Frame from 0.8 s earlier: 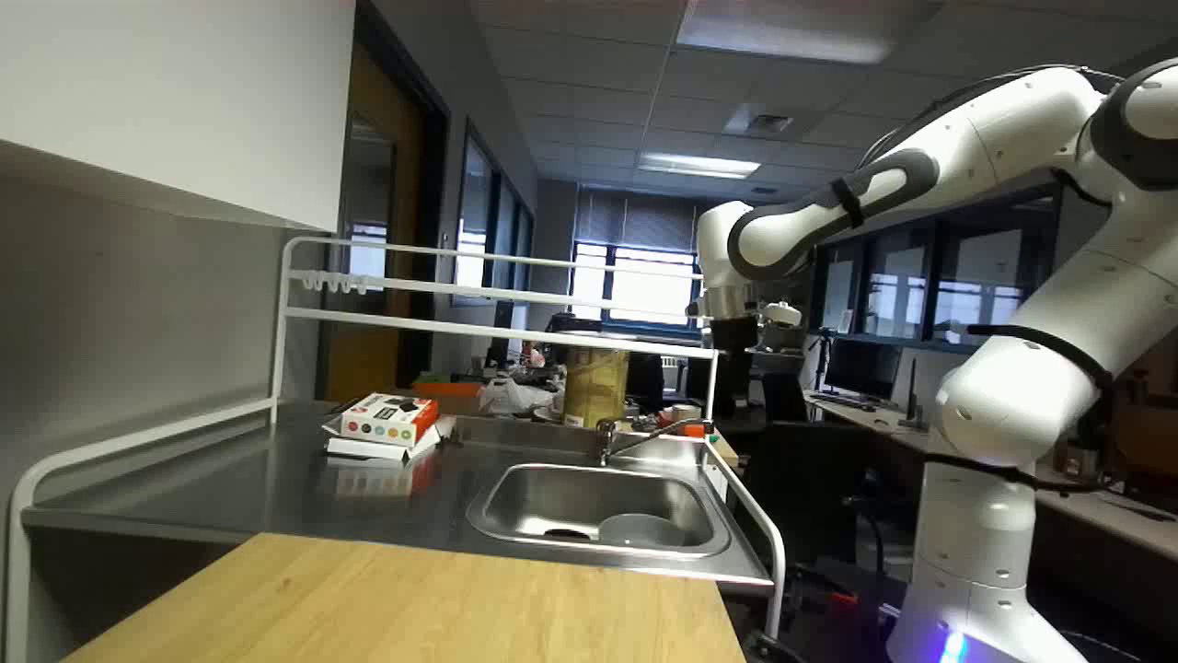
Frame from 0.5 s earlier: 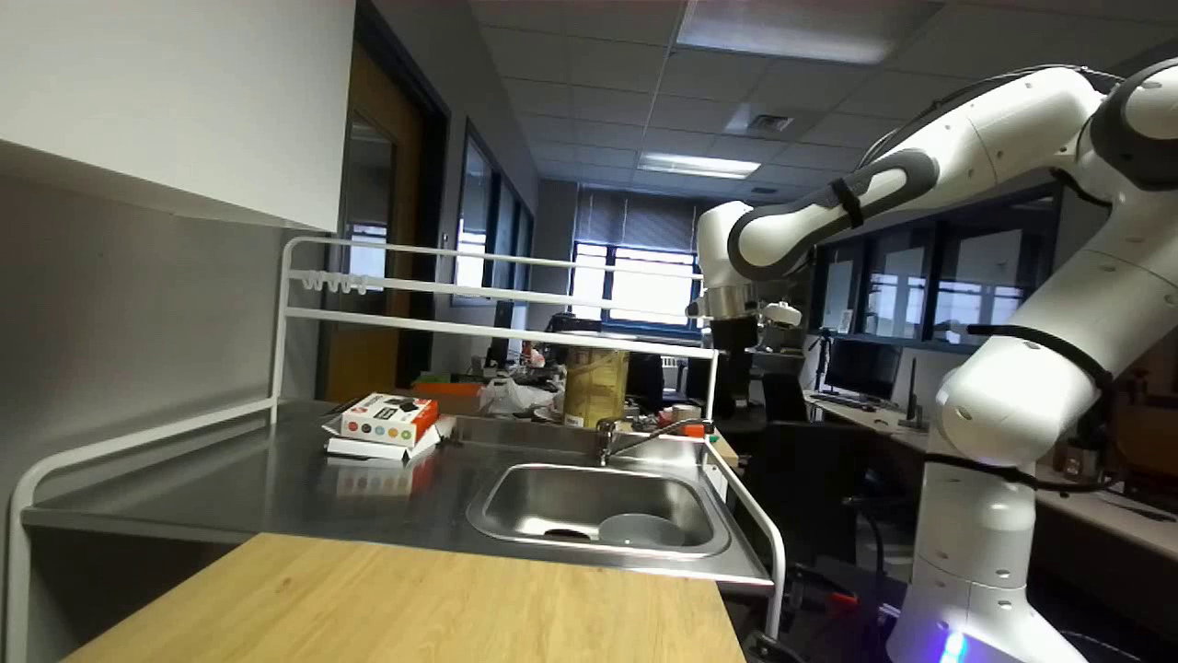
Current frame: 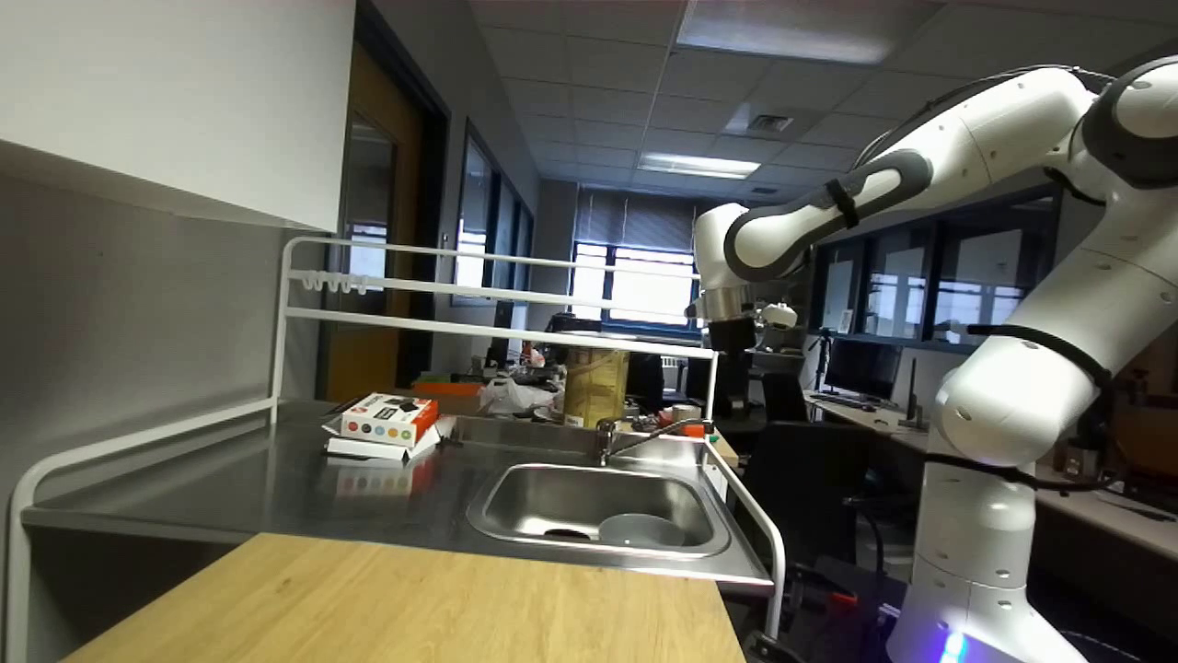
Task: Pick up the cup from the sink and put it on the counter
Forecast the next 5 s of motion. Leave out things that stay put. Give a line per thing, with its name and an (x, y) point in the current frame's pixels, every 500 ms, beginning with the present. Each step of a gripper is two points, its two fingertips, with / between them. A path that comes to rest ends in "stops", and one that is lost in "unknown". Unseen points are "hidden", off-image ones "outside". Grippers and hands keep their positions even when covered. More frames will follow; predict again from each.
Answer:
gripper: (743, 407)/(741, 420) (701, 405)/(681, 415) (634, 415)/(604, 421) (607, 449)/(576, 458) (624, 496)/(598, 515) (626, 528)/(604, 552) (616, 518)/(594, 540) (602, 500)/(577, 518) (601, 498)/(574, 514) (602, 513)/(574, 529) (601, 536)/(574, 552)

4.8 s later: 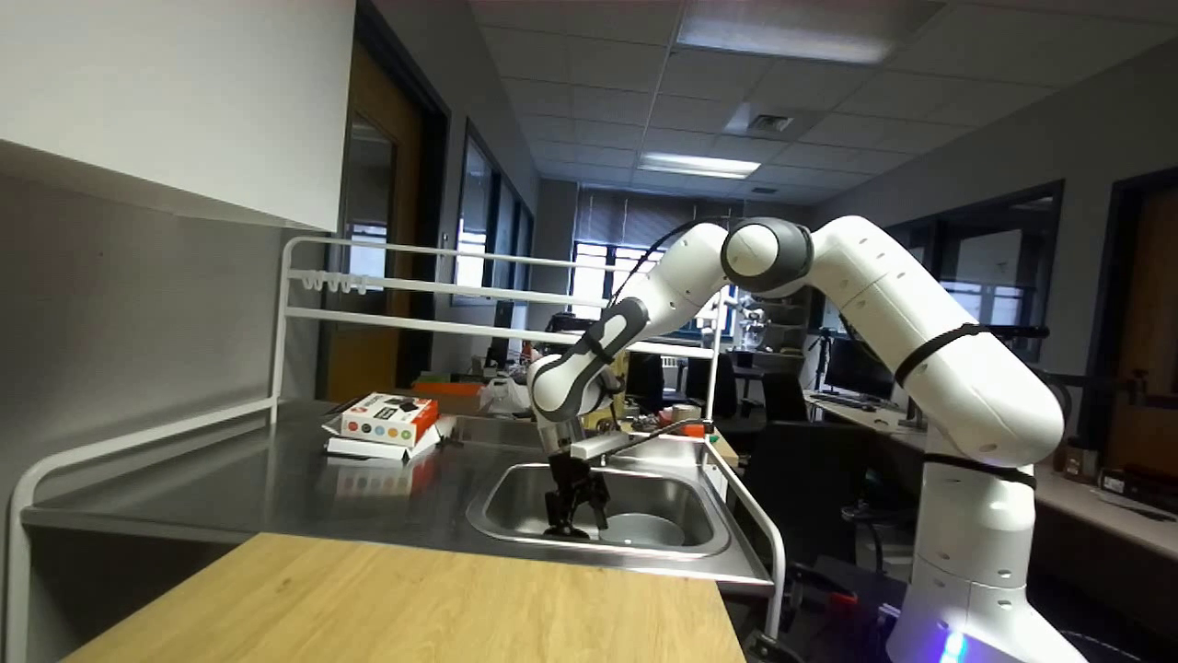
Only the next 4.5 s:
black and orange cup: (565, 556) (562, 555) (559, 554) (557, 544) (555, 510) (550, 465) (512, 425) (470, 432) (458, 449) (453, 470)
gripper: (603, 527)/(575, 544) (594, 545)/(577, 555) (579, 545)/(575, 547) (578, 535)/(575, 537) (575, 500)/(572, 501) (573, 454)/(570, 455) (536, 418)/(532, 418) (497, 419)/(493, 420) (483, 445)/(479, 446) (488, 456)/(479, 458)

